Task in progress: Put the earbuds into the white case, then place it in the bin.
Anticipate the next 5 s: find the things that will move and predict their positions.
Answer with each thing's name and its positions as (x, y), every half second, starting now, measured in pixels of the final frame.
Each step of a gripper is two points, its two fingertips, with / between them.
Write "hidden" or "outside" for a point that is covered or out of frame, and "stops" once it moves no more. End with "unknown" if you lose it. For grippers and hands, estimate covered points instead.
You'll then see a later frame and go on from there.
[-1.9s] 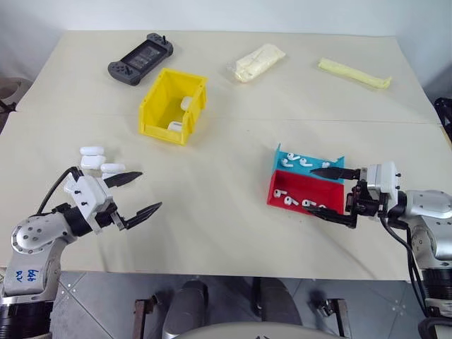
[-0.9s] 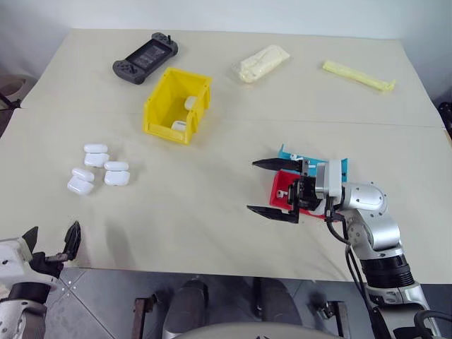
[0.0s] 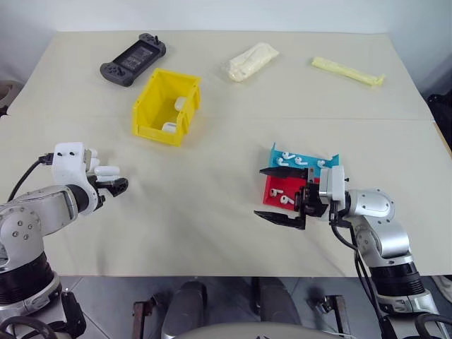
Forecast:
white earbud case: (71, 188) (74, 185) (75, 184) (77, 183) (71, 188) (67, 189) (65, 188) (65, 184) (176, 179) (247, 185) (262, 190)
white earbud case: (107, 178) (112, 170) (119, 144) (122, 139) (115, 142) (111, 143) (110, 143) (109, 143) (118, 140) (122, 140) (124, 139)
white earbud: (319, 208) (323, 208) (323, 209) (325, 209) (319, 207) (317, 207) (316, 207) (315, 206) (322, 208) (325, 209) (329, 210)
red and blue tray: (302, 182) (304, 182) (305, 182) (307, 183) (301, 181) (298, 180) (298, 180) (297, 180) (305, 182) (307, 183) (311, 183)
left gripper: (119, 180)/(128, 182) (118, 183)/(128, 184) (113, 182)/(121, 183) (88, 182)/(112, 186) (45, 204)/(79, 213) (48, 194)/(77, 205) (52, 190)/(76, 200) (57, 184)/(79, 197) (169, 174)/(189, 196) (242, 173)/(257, 206) (256, 177)/(272, 212)
right gripper: (259, 171)/(254, 211) (261, 170)/(253, 210) (262, 170)/(254, 209) (262, 168)/(254, 208) (261, 165)/(254, 206) (260, 165)/(254, 206) (260, 164)/(254, 205) (261, 164)/(253, 205) (290, 165)/(279, 204) (370, 184)/(347, 216) (370, 195)/(349, 220)

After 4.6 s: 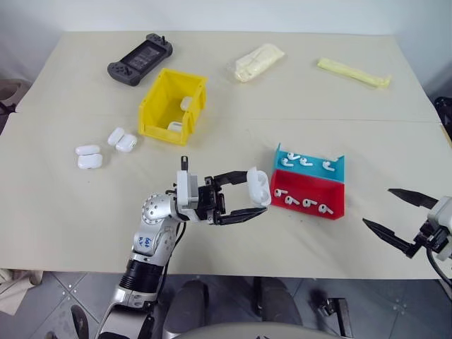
white earbud case: (258, 187) (263, 191) (267, 194) (268, 196) (268, 197) (267, 198) (266, 192) (263, 184) (260, 177) stops
white earbud: (325, 209) (330, 210) (335, 212) (335, 211) (335, 212) (334, 212) (323, 191) (310, 165) (296, 148) (284, 154) (271, 160)
red and blue tray: (307, 183) (312, 184) (317, 184) stops
left gripper: (253, 174)/(268, 208) (257, 178)/(272, 213) (261, 183)/(277, 218) (261, 184)/(278, 220) (260, 185)/(277, 221) (260, 186)/(276, 222) (258, 181)/(274, 216) (256, 174)/(271, 209) (254, 169)/(269, 201) stops
right gripper: (388, 189)/(362, 219) (366, 197)/(346, 220) (343, 205)/(330, 221) (336, 210)/(326, 222) (335, 210)/(329, 219) (334, 209)/(333, 215) (323, 187)/(319, 194) (309, 159)/(302, 168) (294, 141)/(286, 151) (282, 146)/(274, 157) (270, 152)/(263, 163)

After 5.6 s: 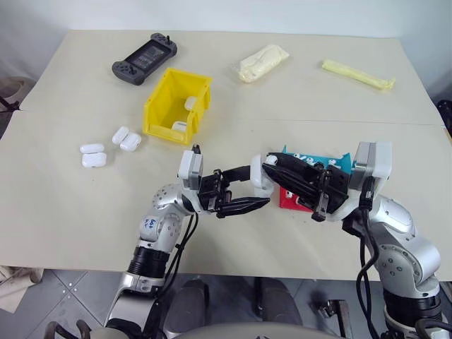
white earbud case: (262, 177) (263, 174) (248, 176) (239, 173) (243, 169) (244, 169) (245, 169) (244, 169) (245, 169) (248, 165) (253, 158)
white earbud: (270, 161) (267, 165) (252, 169) (242, 165) (246, 161) (247, 161) (248, 161) (247, 161) (248, 161) (251, 156) (257, 150)
white earbud: (333, 165) (335, 164) (333, 164) (333, 163) (332, 163) (331, 163) (331, 163) (328, 159) (328, 151) (310, 137) (281, 142)
left gripper: (256, 170)/(270, 200) (256, 166)/(272, 196) (242, 169)/(257, 199) (234, 166)/(249, 194) (237, 163)/(254, 190) (239, 163)/(256, 189) (239, 163)/(257, 189) (239, 163)/(256, 189) (239, 163)/(256, 189) (242, 159)/(259, 185) (247, 153)/(265, 179)
right gripper: (268, 153)/(262, 165) (284, 141)/(268, 177) (376, 177)/(357, 206) (367, 136)/(348, 166) (340, 145)/(328, 170) (331, 150)/(325, 171) (331, 153)/(328, 167) (328, 155)/(327, 163) (327, 148)/(325, 155) (310, 134)/(305, 143) (281, 138)/(276, 148)

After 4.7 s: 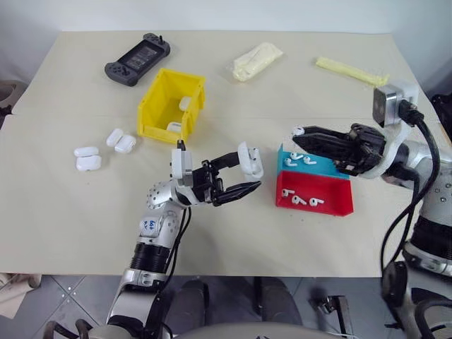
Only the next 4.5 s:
white earbud case: (250, 162) (256, 156) (254, 157) (247, 161) (240, 165) (231, 172) (244, 178) (231, 178) (180, 146) (150, 88)
white earbud: (254, 153) (259, 148) (256, 149) (250, 153) (244, 157) (232, 165) hidden hidden hidden hidden
white earbud: (298, 132) (270, 148) (263, 152) (255, 160) (248, 168) (234, 177) hidden hidden hidden hidden
left gripper: (244, 156)/(261, 183) (249, 150)/(267, 177) (248, 152)/(266, 177) (242, 155)/(257, 180) (235, 158)/(249, 183) (226, 164)/(237, 189) (239, 167)/(247, 194) (226, 169)/(235, 192) (172, 143)/(191, 157) (140, 91)/(165, 97)
right gripper: (298, 128)/(292, 138) (270, 145)/(266, 155) (264, 148)/(258, 157) (286, 153)/(280, 166) (307, 157)/(302, 175) (314, 167)/(310, 184) (271, 175)/(269, 183) (268, 174)/(264, 182) (305, 159)/(293, 183) (312, 150)/(293, 184)

